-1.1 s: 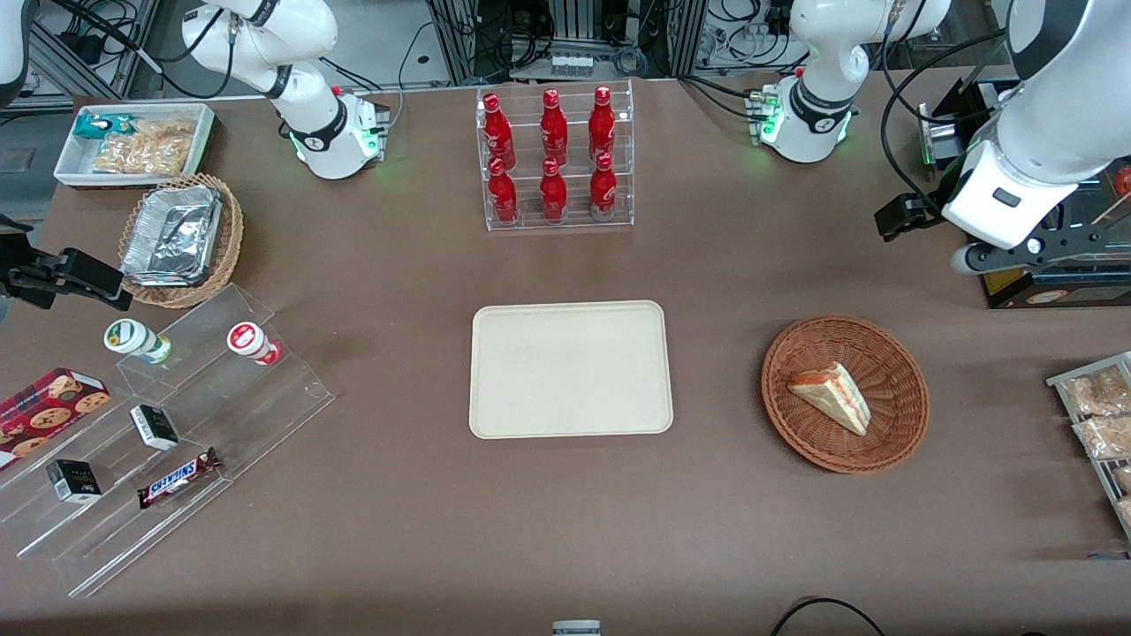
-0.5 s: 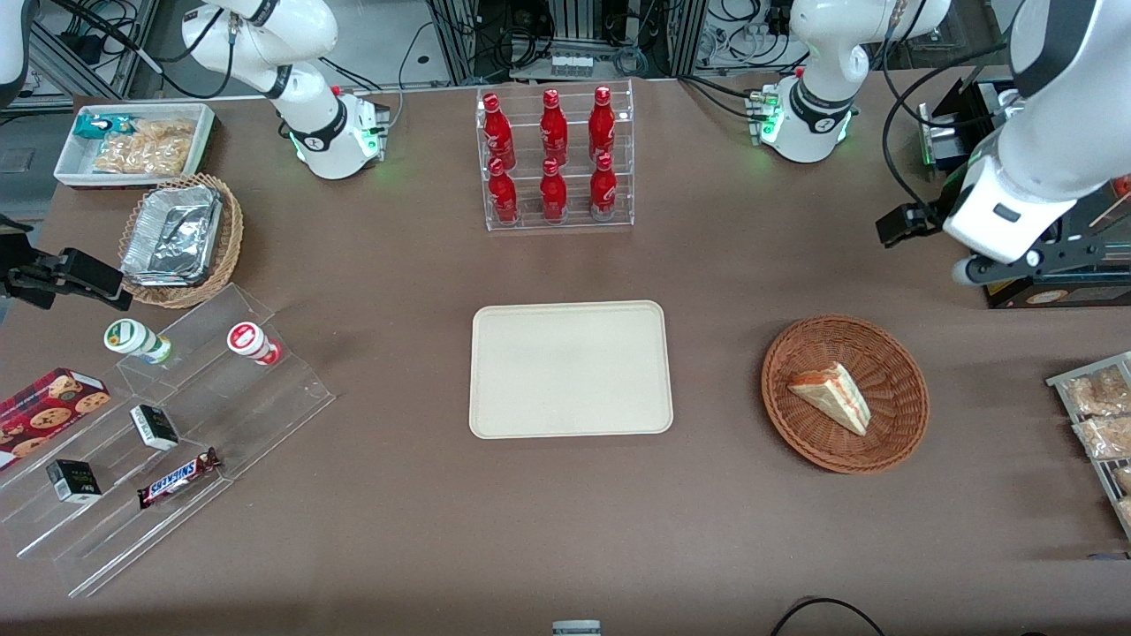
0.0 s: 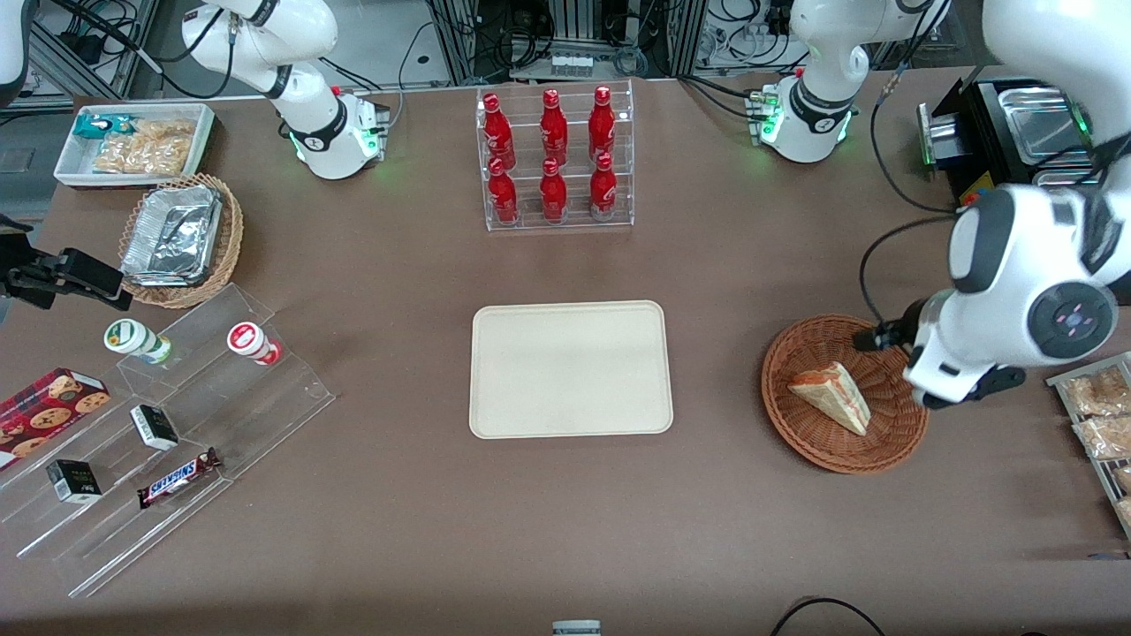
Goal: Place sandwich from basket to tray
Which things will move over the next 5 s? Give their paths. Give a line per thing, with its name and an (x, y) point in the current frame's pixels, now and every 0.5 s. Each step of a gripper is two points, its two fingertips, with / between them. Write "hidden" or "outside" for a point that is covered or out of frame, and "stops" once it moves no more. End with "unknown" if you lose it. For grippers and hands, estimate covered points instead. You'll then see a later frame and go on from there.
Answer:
triangular sandwich: (832, 396) (832, 396) (832, 396) (831, 397) (810, 401) (725, 390) (650, 378) (587, 366) (590, 360) stops
gripper: (863, 335)/(919, 317) (835, 395)/(873, 362) (824, 404)/(857, 368) (818, 396)/(846, 361) (806, 399)/(818, 386) (706, 374)/(713, 369) (584, 354)/(591, 352) (581, 343)/(588, 342) (585, 341)/(593, 339) (579, 342)/(603, 338) (560, 356)/(608, 349)

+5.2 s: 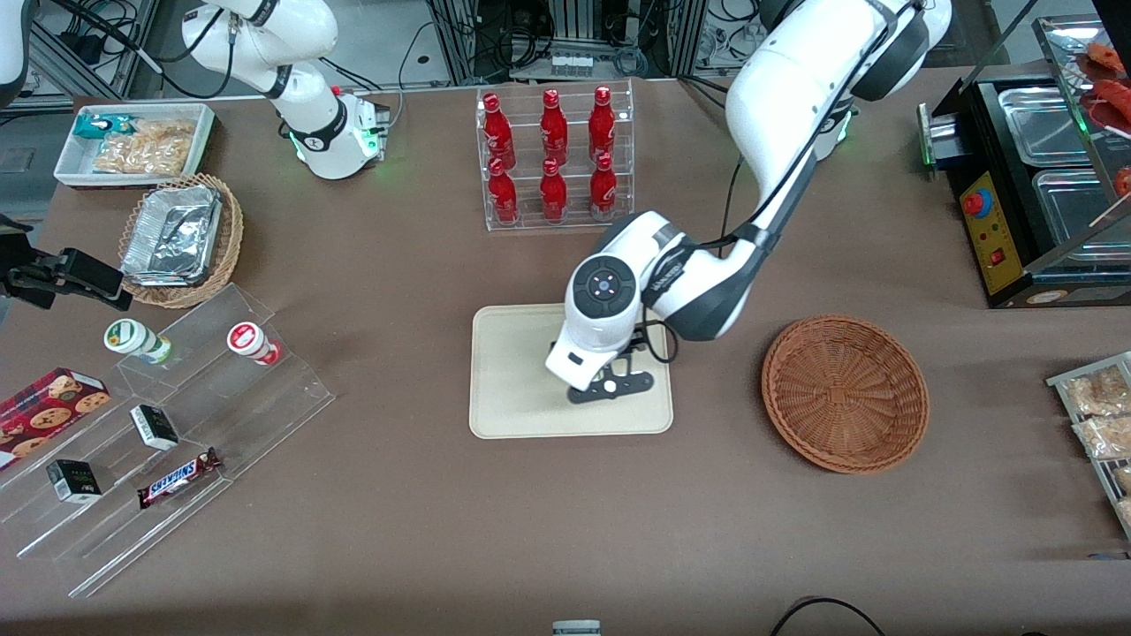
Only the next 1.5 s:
gripper: (571, 363)/(621, 353) (719, 366)/(778, 352) (877, 306)/(944, 292) (894, 256)/(964, 242)

